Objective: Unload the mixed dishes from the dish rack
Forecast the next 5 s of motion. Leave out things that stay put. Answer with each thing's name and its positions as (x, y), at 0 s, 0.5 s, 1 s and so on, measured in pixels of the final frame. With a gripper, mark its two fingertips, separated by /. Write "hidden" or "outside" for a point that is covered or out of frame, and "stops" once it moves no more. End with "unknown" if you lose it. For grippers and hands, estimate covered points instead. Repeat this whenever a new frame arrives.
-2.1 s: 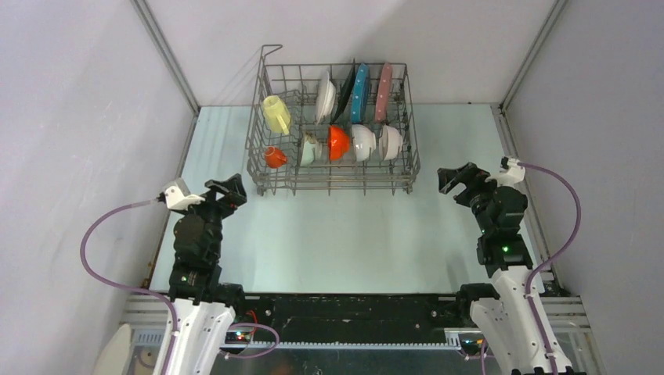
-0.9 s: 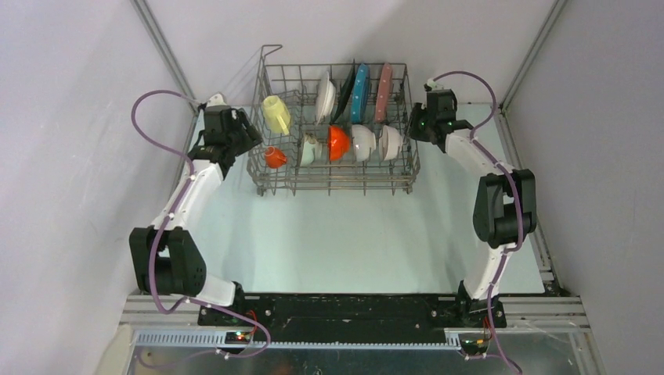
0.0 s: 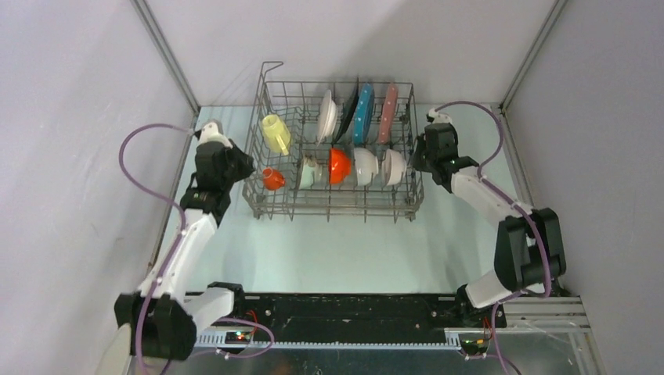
wire dish rack: (334, 151) (338, 173) (342, 185) stops
pink dotted plate: (387, 114) (395, 135) (400, 146) (400, 148) (400, 148) (400, 148) (400, 148) (400, 147) (401, 134) (413, 124) (449, 144)
blue dotted plate: (363, 114) (368, 136) (373, 147) stops
dark teal square plate: (348, 112) (352, 133) (356, 144) stops
white plate: (327, 116) (331, 137) (335, 148) stops
yellow mug: (276, 134) (277, 154) (280, 165) stops
small orange cup: (273, 179) (274, 202) (276, 214) stops
pale green bowl: (309, 173) (312, 196) (316, 209) stops
orange bowl: (339, 166) (343, 189) (347, 202) stops
white bowl: (365, 166) (371, 190) (375, 203) stops
white bowl: (393, 167) (400, 191) (405, 205) stops
robot's left gripper: (250, 158)/(252, 158) (249, 182)/(250, 182) (253, 195)/(255, 194) (247, 208)/(268, 198) (211, 197)/(230, 178) (206, 205)/(228, 184) (204, 209)/(226, 188) stops
robot's right gripper: (415, 160)/(415, 160) (422, 187)/(422, 187) (430, 199)/(430, 199) (418, 188)/(446, 193) (400, 138)/(432, 143) (390, 129)/(414, 133) (398, 142)/(410, 144) (403, 141)/(409, 141) (400, 122)/(406, 121) (405, 109)/(412, 107) (471, 136)/(478, 139)

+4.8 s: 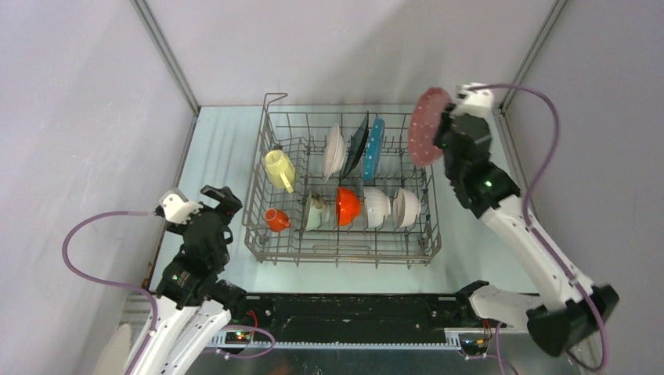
pink dotted plate: (428, 126) (494, 185) (482, 218) (476, 219) (473, 222) stops
robot's right gripper: (443, 118)/(451, 119) (513, 186)/(517, 192) (497, 222)/(499, 228) (489, 213)/(495, 232) (493, 216)/(500, 244) (509, 210)/(518, 240) (444, 168)/(470, 180) (375, 143)/(407, 146) (363, 149)/(384, 150) (366, 148)/(381, 150) (369, 145)/(380, 147)

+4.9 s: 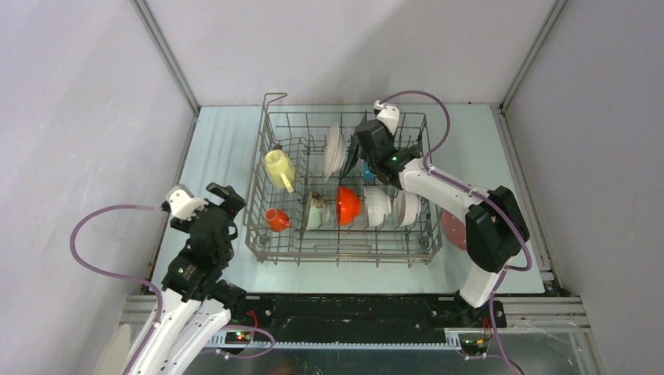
blue dotted plate: (373, 150) (373, 150) hidden hidden hidden hidden (439, 139) (493, 174) (492, 216) (482, 222) (476, 221)
orange bowl: (348, 206) (348, 206) (348, 213) (349, 218) stops
white bowl: (377, 206) (377, 206) (377, 213) (378, 219) stops
white bowl: (406, 207) (406, 207) (407, 215) (408, 221) stops
robot's right gripper: (367, 145)/(379, 147) (373, 144)/(381, 145) (374, 142)/(382, 143) (382, 137)/(388, 136) (382, 118)/(387, 115) (387, 103)/(394, 101) (447, 115)/(454, 116) (530, 170)/(535, 175) (515, 222)/(517, 228) (506, 224)/(508, 229) (497, 217)/(504, 234)

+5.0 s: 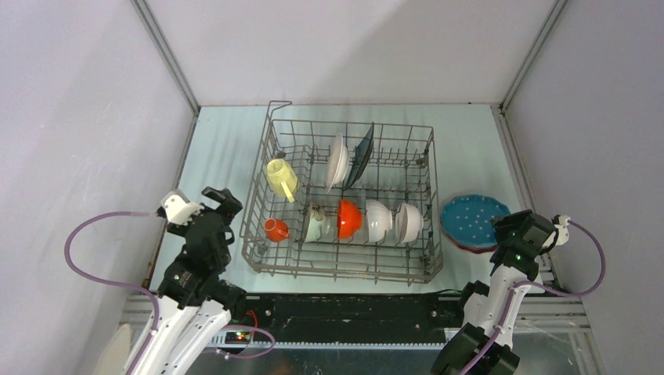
robot's left gripper: (202, 211)/(225, 189) (203, 211)/(226, 189) (202, 212)/(225, 190) (202, 213)/(225, 191) (201, 203)/(225, 183) (218, 200)/(244, 183) (225, 200)/(253, 186) (225, 201)/(252, 187) (224, 202)/(251, 187) (220, 202)/(247, 187) (219, 204)/(245, 187)
robot's right gripper: (497, 217)/(504, 234) (495, 213)/(506, 241) (498, 210)/(513, 237) (483, 201)/(500, 226) (424, 149)/(452, 159) (365, 139)/(393, 143) (349, 139)/(372, 143) (358, 141)/(371, 145) (361, 143)/(372, 147) (357, 143)/(368, 146) (362, 140)/(372, 144)

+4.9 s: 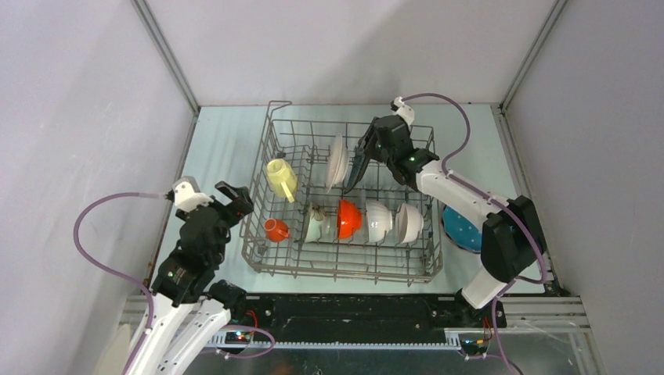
dark teal square plate: (360, 160) (368, 159) (370, 161) (373, 168) (373, 170) (375, 161) (389, 149) (471, 146) (492, 187) (487, 209) (483, 214)
robot's right gripper: (361, 140)/(371, 144) (372, 141)/(380, 145) (375, 146)/(383, 150) (373, 153)/(390, 156) (371, 159)/(389, 157) (385, 165)/(385, 165) (396, 140)/(398, 139) (484, 159)/(485, 160) (511, 198)/(512, 200) (494, 223)/(494, 224) (493, 220)/(495, 225)

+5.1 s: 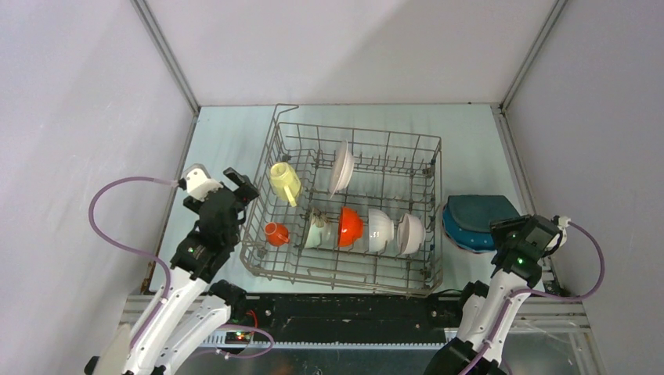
wire dish rack: (347, 209) (347, 209) (347, 209) (347, 209) (347, 209) (347, 209) (345, 206) (325, 197) (320, 198) stops
white plate: (341, 168) (341, 168) (341, 168) (341, 168) (341, 168) (341, 168) (339, 166) (311, 162) (305, 164) (303, 162) (302, 155)
yellow mug: (285, 182) (285, 182) (285, 182) (285, 182) (285, 182) (284, 182) (283, 180) (260, 189) (255, 191) stops
small orange cup: (276, 233) (276, 233) (276, 233) (276, 233) (276, 233) (276, 233) (275, 231) (265, 241) stops
pale green bowl: (316, 230) (316, 230) (316, 230) (316, 230) (316, 230) (316, 230) (315, 227) (303, 225) stops
orange bowl: (350, 227) (350, 227) (350, 227) (350, 227) (350, 227) (350, 227) (349, 224) (334, 214) (330, 213) stops
white bowl: (380, 230) (380, 230) (380, 230) (380, 230) (380, 230) (380, 230) (379, 226) (362, 208) (358, 207) stops
white bowl: (411, 234) (411, 234) (411, 234) (411, 234) (411, 234) (411, 234) (409, 230) (391, 205) (386, 203) (385, 202) (384, 198)
robot's left gripper: (219, 194)/(245, 176) (219, 194)/(246, 176) (219, 194)/(246, 176) (221, 193)/(247, 175) (228, 186)/(256, 171) (248, 180)/(265, 173) (247, 178)/(257, 172) (227, 193)/(236, 184) (221, 195)/(230, 186) stops
robot's right gripper: (492, 220)/(495, 229) (491, 214)/(499, 236) (498, 211)/(510, 238) (432, 178)/(457, 190) (350, 160)/(380, 159) (339, 156)/(368, 154) (326, 149)/(354, 147) (313, 150)/(341, 148) (292, 160)/(315, 156) (306, 160)/(314, 159) (308, 154)/(317, 153)

